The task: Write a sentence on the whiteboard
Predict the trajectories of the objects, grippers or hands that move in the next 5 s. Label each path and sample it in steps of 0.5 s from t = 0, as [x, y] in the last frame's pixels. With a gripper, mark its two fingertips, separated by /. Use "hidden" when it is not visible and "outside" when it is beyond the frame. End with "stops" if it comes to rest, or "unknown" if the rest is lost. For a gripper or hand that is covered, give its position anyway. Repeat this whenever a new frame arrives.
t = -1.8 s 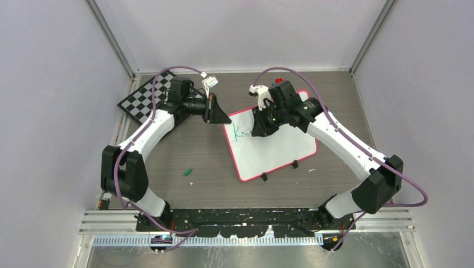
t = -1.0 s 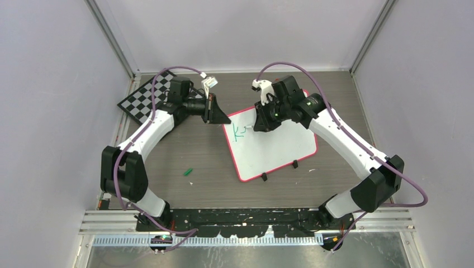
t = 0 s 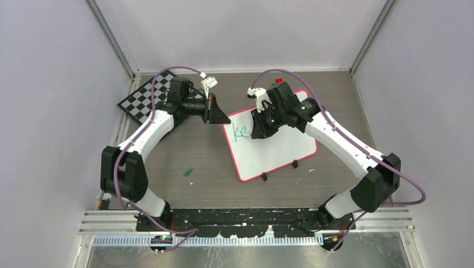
white marker pen: [252, 135] [255, 133] [257, 131] [258, 130] [260, 127] [260, 126] [258, 131] [262, 132] [264, 128] stops
robot's right gripper: [254, 136]/[256, 135] [258, 136]/[259, 135] [260, 130]/[261, 129] [260, 130]/[262, 129] [263, 126]/[264, 125] [260, 127]/[262, 126] [260, 133]/[261, 132] [264, 133]/[266, 132] [266, 130]/[268, 129] stops

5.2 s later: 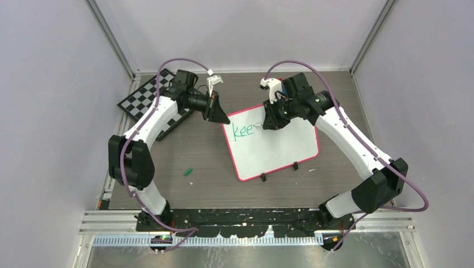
white marker pen: [263, 125] [263, 121] [264, 127] [262, 136] [262, 129] [265, 125] [267, 124] [266, 128] [266, 131] [271, 127] [273, 126]
robot's left gripper: [230, 122]/[230, 122] [230, 122]/[230, 122] [230, 122]/[230, 122] [230, 122]/[230, 122] [230, 122]/[230, 122] [230, 123]/[230, 123] [230, 123]/[230, 123] [230, 122]/[230, 123] [230, 123]/[230, 123] [233, 128]/[234, 130] [236, 130]/[236, 130]
robot's right gripper: [265, 127]/[267, 126] [265, 122]/[267, 121] [266, 127]/[268, 126] [264, 139]/[266, 138] [263, 131]/[264, 130] [267, 127]/[268, 125] [270, 125]/[271, 124] [269, 131]/[270, 130] [267, 132]/[268, 131] [273, 127]/[274, 126] [276, 128]/[278, 127]

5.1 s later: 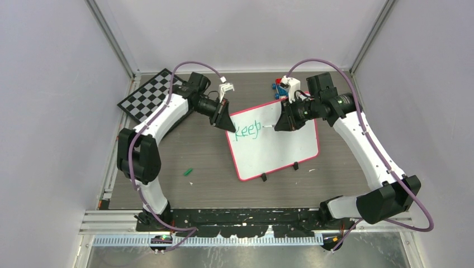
white marker pen: [273, 126] [276, 123] [278, 123] [279, 125] [280, 122] [281, 126] [278, 133] [277, 129] [280, 125] [282, 128] [284, 126]
robot's right gripper: [276, 128]/[278, 127] [278, 125]/[279, 124] [279, 126]/[281, 125] [281, 127]/[282, 126] [282, 124]/[284, 123] [282, 125]/[284, 124] [278, 135]/[280, 134] [283, 128]/[285, 127] [283, 126]/[284, 125] [285, 130]/[287, 129] [287, 123]/[289, 122]

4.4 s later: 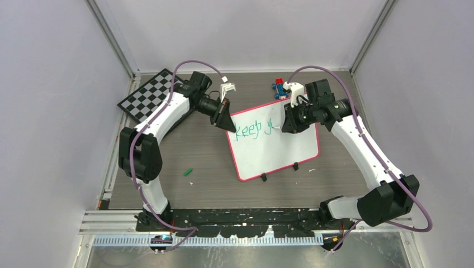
white marker pen: [282, 128] [283, 126] [285, 124] [286, 123] [286, 122] [288, 121] [291, 119] [292, 120] [293, 124] [296, 118] [294, 119]
robot's right gripper: [284, 130]/[286, 129] [287, 124]/[289, 123] [282, 125]/[284, 124] [288, 126]/[289, 125] [287, 123]/[289, 122] [289, 125]/[291, 124] [292, 126]/[294, 125] [293, 119]/[295, 118] [294, 128]/[296, 127] [297, 120]/[299, 120] [295, 121]/[297, 120]

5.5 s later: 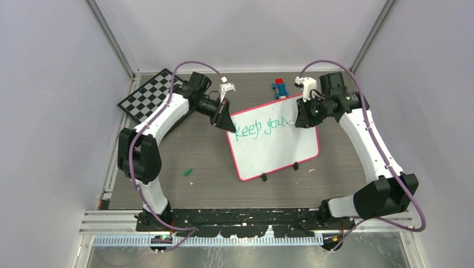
red-framed whiteboard: [273, 136] [273, 136] [273, 136] [273, 136] [273, 136] [273, 136] [273, 136] [273, 136] [273, 136] [271, 130] [268, 126]
white marker pen: [295, 122] [296, 119] [297, 117] [291, 122] [279, 136] [267, 148] [260, 153] [259, 154] [258, 154] [258, 152] [258, 150]
robot's right gripper: [297, 125]/[299, 124] [297, 123]/[299, 122] [299, 120]/[301, 119] [294, 123]/[295, 123] [280, 140]/[281, 139] [272, 150]/[273, 149] [261, 156]/[262, 155] [260, 156]/[261, 154] [261, 156]/[262, 155] [260, 153]/[261, 151] [261, 151]/[262, 149]

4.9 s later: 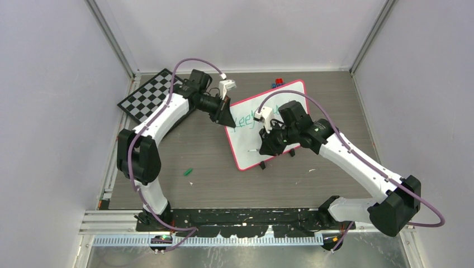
white marker pen: [258, 150] [257, 149] [258, 142] [257, 139] [255, 139] [253, 140] [253, 142] [254, 149] [255, 149] [254, 144] [258, 146]
robot's right gripper: [261, 151]/[262, 150] [260, 150]/[261, 149] [261, 144]/[263, 143] [259, 141]/[260, 140] [254, 142]/[255, 141] [254, 142]/[255, 141] [254, 141]/[256, 140] [257, 151]/[258, 150] [257, 150]/[258, 149] [256, 146]/[258, 144] [260, 147]/[261, 146]

